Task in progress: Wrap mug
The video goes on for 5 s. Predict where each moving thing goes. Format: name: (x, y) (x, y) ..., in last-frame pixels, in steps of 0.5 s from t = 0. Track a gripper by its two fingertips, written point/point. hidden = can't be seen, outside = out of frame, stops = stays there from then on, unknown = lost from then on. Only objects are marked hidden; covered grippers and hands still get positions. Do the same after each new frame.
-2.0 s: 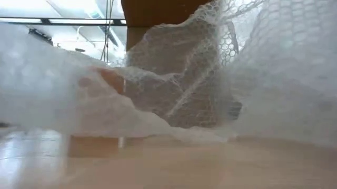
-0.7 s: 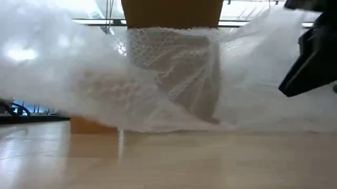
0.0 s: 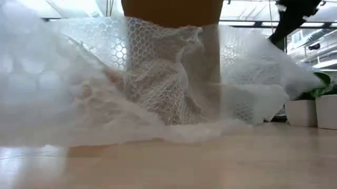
orange mug: (96, 100) (96, 100) (96, 100) (96, 100) (96, 100) (96, 100) (96, 100) (96, 100) (96, 100) (96, 100) (82, 76)
bubble wrap sheet: (145, 85) (140, 86) (143, 75) (160, 75) (155, 81) stops
right gripper: (270, 43)/(267, 39) outside (230, 85)/(232, 81) (253, 66)/(250, 62) (244, 64)/(241, 60) (201, 57)/(198, 53) (158, 49)/(155, 45) (133, 45)/(131, 41) (118, 55)/(118, 52) (99, 68)/(101, 65) outside

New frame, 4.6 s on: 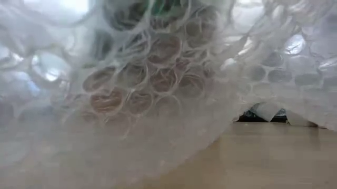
orange mug: (96, 100) (78, 69) (60, 39) (46, 66) (112, 94) (138, 93) (122, 94) (121, 97) stops
bubble wrap sheet: (155, 81) (155, 81) (155, 81) (155, 85) (163, 98) (168, 105) (168, 105) (168, 105) (168, 105) (168, 104) (166, 96)
right gripper: (95, 71)/(97, 67) outside outside (29, 34)/(34, 32) (106, 59)/(111, 55) (131, 71)/(135, 67) (109, 70)/(113, 66) (101, 74)/(105, 70) (98, 11)/(94, 6) outside outside

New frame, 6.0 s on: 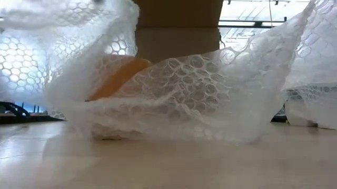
bubble wrap sheet: (161, 81) (161, 83) (161, 84) (161, 84) (161, 84) (162, 84) (163, 83) (182, 84) (185, 85) stops
left gripper: (100, 3)/(96, 1) outside outside outside outside (12, 72)/(3, 86) (9, 60)/(6, 93) outside outside outside outside
right gripper: outside (132, 44)/(123, 37) (137, 52)/(128, 44) (140, 57)/(131, 49) (141, 54)/(131, 46) (143, 51)/(132, 41) (143, 47)/(131, 36) (144, 17)/(141, 12) (141, 38)/(137, 34) (136, 53)/(132, 49) (135, 55)/(131, 51)

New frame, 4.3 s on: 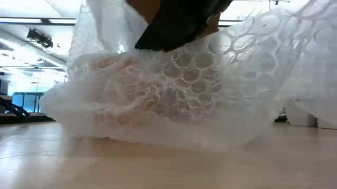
orange mug: (121, 97) (121, 97) (121, 97) (121, 97) (121, 97) (122, 98) (123, 98) (134, 98) (150, 98) (174, 97) (190, 96)
bubble wrap sheet: (187, 85) (188, 85) (187, 84) (187, 84) (184, 84) (180, 85) (178, 85) (186, 87) (200, 91) (219, 93) (227, 94)
left gripper: outside outside (124, 9)/(121, 7) (126, 17)/(122, 14) (121, 21)/(117, 18) (112, 27)/(108, 25) (113, 41)/(109, 39) (125, 50)/(123, 47) (145, 54)/(146, 51) (171, 51)/(173, 48) (187, 37)/(188, 33)
right gripper: (138, 51)/(135, 47) (132, 56)/(128, 52) (140, 53)/(136, 48) (146, 42)/(142, 38) (147, 43)/(142, 36) (145, 55)/(137, 43) (157, 65)/(150, 55) (170, 60)/(164, 53) (183, 50)/(179, 45) (195, 34)/(191, 29) (214, 30)/(210, 24)

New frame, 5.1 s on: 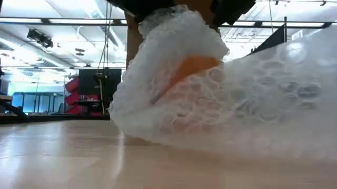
orange mug: (193, 96) (193, 96) (191, 96) (192, 96) (194, 95) (195, 94) (194, 95) (193, 96) (197, 95) (196, 95) (209, 95)
bubble wrap sheet: (229, 94) (233, 94) (232, 94) (232, 94) (234, 94) (235, 94) (236, 94) (237, 94) (242, 95) (244, 97) (252, 97)
left gripper: (190, 34)/(191, 30) (178, 24)/(180, 20) (179, 24)/(182, 19) (199, 30)/(204, 25) (173, 22)/(176, 17) (147, 41)/(150, 37) (138, 48)/(140, 44) (128, 29)/(129, 25) (127, 62)/(130, 57) (134, 72)/(137, 67) (155, 80)/(157, 75)
right gripper: (218, 29)/(214, 23) (220, 63)/(213, 58) (205, 50)/(199, 43) (209, 46)/(203, 41) (207, 60)/(200, 56) (206, 62)/(199, 59) (203, 65)/(197, 62) (199, 71)/(193, 68) (202, 57)/(195, 53) (201, 56)/(194, 51) (212, 72)/(206, 70)

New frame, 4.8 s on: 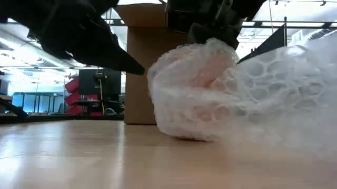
orange mug: (201, 95) (222, 95) (235, 96) (236, 96) (237, 96) (237, 96) (238, 96) (240, 96) (242, 96) (243, 96) (246, 95)
bubble wrap sheet: (247, 97) (258, 98) (264, 99) (264, 98) (264, 98) (264, 98) (265, 98) (266, 100) (266, 103) (266, 100) (268, 97)
left gripper: (142, 75)/(144, 70) (173, 87)/(175, 82) (187, 94)/(189, 88) (176, 93)/(176, 84) (165, 91)/(164, 81) (161, 90)/(158, 79) (160, 88)/(158, 77) (159, 83)/(155, 72) (160, 83)/(156, 73) (159, 81)/(156, 71) (159, 77)/(155, 67)
right gripper: (207, 70)/(201, 67) (219, 76)/(213, 74) (228, 78)/(221, 75) (232, 72)/(225, 70) (235, 65)/(228, 64) (236, 71)/(230, 70) (236, 77)/(230, 75) (240, 69)/(233, 67) (248, 72)/(241, 70) (254, 61)/(246, 58) (248, 76)/(239, 74)

